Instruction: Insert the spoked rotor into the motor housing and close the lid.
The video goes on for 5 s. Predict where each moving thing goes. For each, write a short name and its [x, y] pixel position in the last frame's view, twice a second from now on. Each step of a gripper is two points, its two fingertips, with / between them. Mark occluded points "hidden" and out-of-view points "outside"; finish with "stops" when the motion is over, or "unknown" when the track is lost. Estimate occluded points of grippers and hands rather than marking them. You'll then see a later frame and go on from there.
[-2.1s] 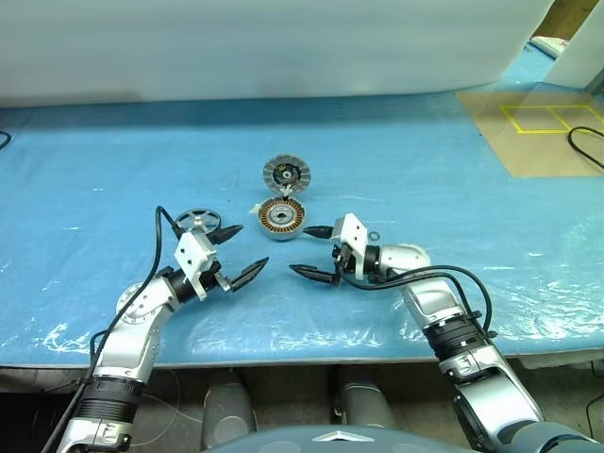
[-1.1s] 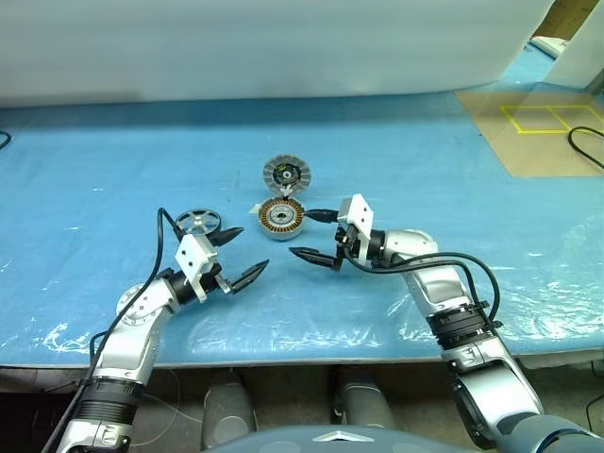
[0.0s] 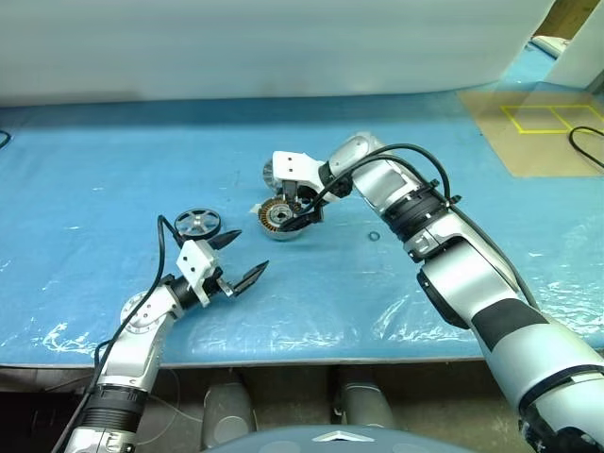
motor housing with copper coils: [281, 218] [281, 221] [280, 224] [279, 227] [278, 240] [278, 248] [275, 248] stops
round gray motor lid: [287, 175] [286, 177] [284, 179] [283, 182] [282, 193] [281, 201] [284, 202] [289, 202] stops
left gripper: [243, 231]/[269, 260] [242, 231]/[269, 261] [242, 232]/[269, 262] [242, 232]/[268, 262] [238, 237]/[264, 268] [234, 243]/[260, 274] [233, 240]/[258, 273] [239, 235]/[261, 270] stops
right gripper: [281, 195]/[279, 228] [284, 207]/[284, 235] [285, 217]/[285, 240] [286, 226]/[287, 245] [286, 239]/[286, 259] [286, 248]/[286, 267] [285, 241]/[287, 267] [284, 226]/[290, 263] [311, 202]/[308, 236] [372, 211]/[352, 234] [386, 220]/[364, 240]

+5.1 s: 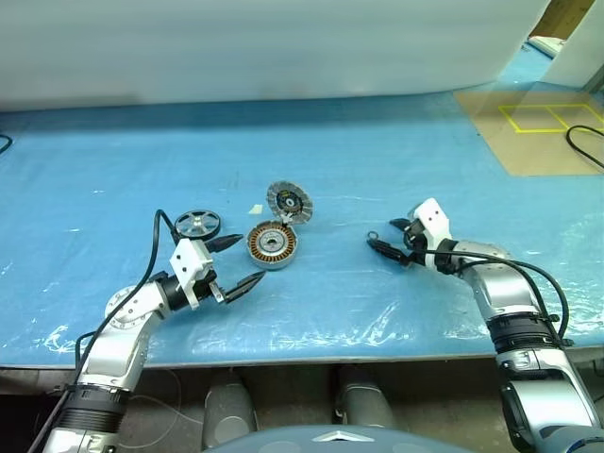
small dark washer: [374, 236] [374, 236] [374, 236] [374, 236] [374, 236] [374, 236] [374, 236] [373, 236] [362, 230] [335, 227] [305, 235]
right gripper: [389, 222]/[366, 241] [384, 224]/[363, 247] [377, 225]/[356, 247] [378, 225]/[358, 248] [380, 226]/[360, 249] [381, 227]/[363, 248] [378, 230]/[365, 245] [374, 232]/[367, 240] [362, 226]/[356, 234] [334, 222]/[330, 232] [304, 230]/[300, 240]

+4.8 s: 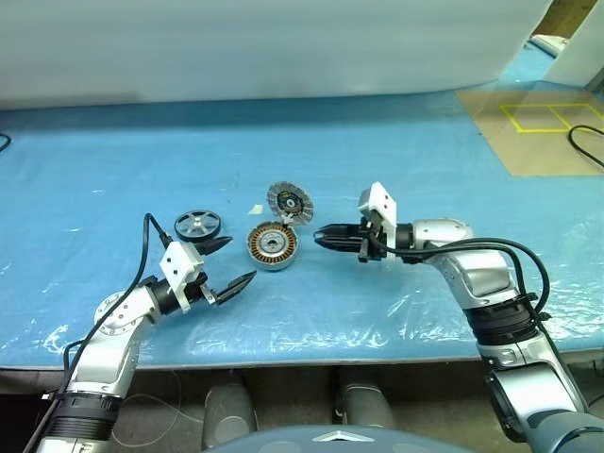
small dark washer: [319, 236] [284, 234] [266, 236] [272, 240] stops
right gripper: [318, 230]/[314, 241] [283, 228]/[279, 239] [266, 231]/[261, 241] [271, 235]/[268, 243] [270, 235]/[266, 243] [270, 235]/[267, 243] [270, 235]/[267, 243] [270, 235]/[267, 243] [269, 235]/[265, 243] [269, 234]/[265, 245] [271, 228]/[262, 247]

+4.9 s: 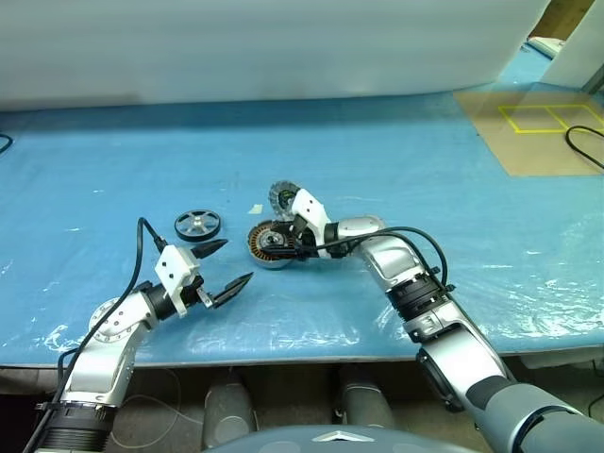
right gripper: [271, 227]/[261, 249] [269, 229]/[265, 239] [267, 222]/[263, 227] [267, 223]/[264, 227] [268, 232]/[266, 237] [269, 236]/[266, 241] [268, 238]/[266, 242] [270, 240]/[268, 245] [270, 223]/[268, 228] [270, 233]/[268, 237] [268, 239]/[267, 244]

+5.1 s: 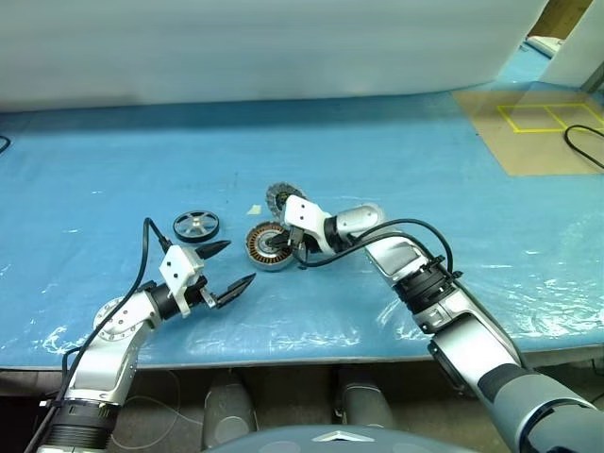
left gripper: [232, 242]/[257, 274] [226, 243]/[252, 272] [219, 245]/[247, 271] [200, 227]/[226, 253] [190, 188]/[208, 220] [193, 187]/[203, 219] [198, 189]/[204, 221] [203, 191]/[205, 223] [208, 194]/[207, 226] [208, 199]/[205, 231] [208, 203]/[205, 234]
right gripper: [268, 240]/[267, 244] [268, 234]/[268, 238] [270, 226]/[269, 231] [277, 229]/[276, 233] [279, 236]/[278, 240] [280, 240]/[279, 244] [281, 246]/[279, 250] [282, 252]/[280, 256] [284, 251]/[282, 255] [288, 252]/[286, 256] [290, 253]/[288, 257]

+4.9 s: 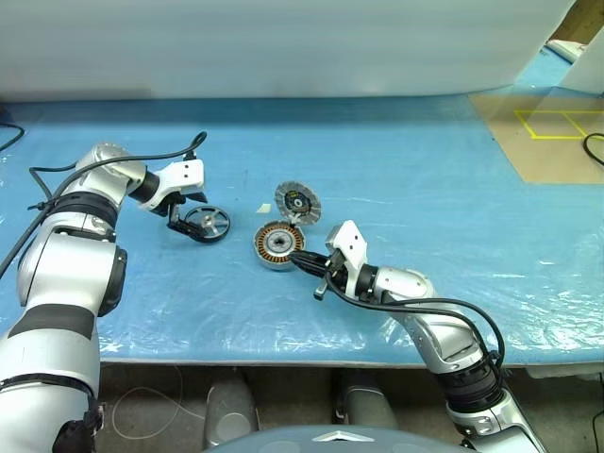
spoked metal rotor: [207, 224] [205, 225] [203, 226] [208, 226] [225, 216] [246, 205] [262, 206] [273, 213] [276, 223] [276, 229] [281, 236]
left gripper: [208, 202]/[205, 234] [207, 209]/[205, 235] [207, 212]/[204, 235] [211, 216]/[209, 232] [227, 207]/[223, 221] [249, 197]/[245, 211] [262, 197]/[259, 212] [272, 204]/[268, 219] [276, 213]/[271, 228] [276, 218]/[270, 233] [280, 212]/[276, 235]
right gripper: [290, 253]/[288, 257] [292, 254]/[290, 257] [293, 254]/[292, 258] [293, 254]/[291, 258] [306, 251]/[304, 255] [319, 246]/[317, 250] [321, 243]/[321, 247] stops

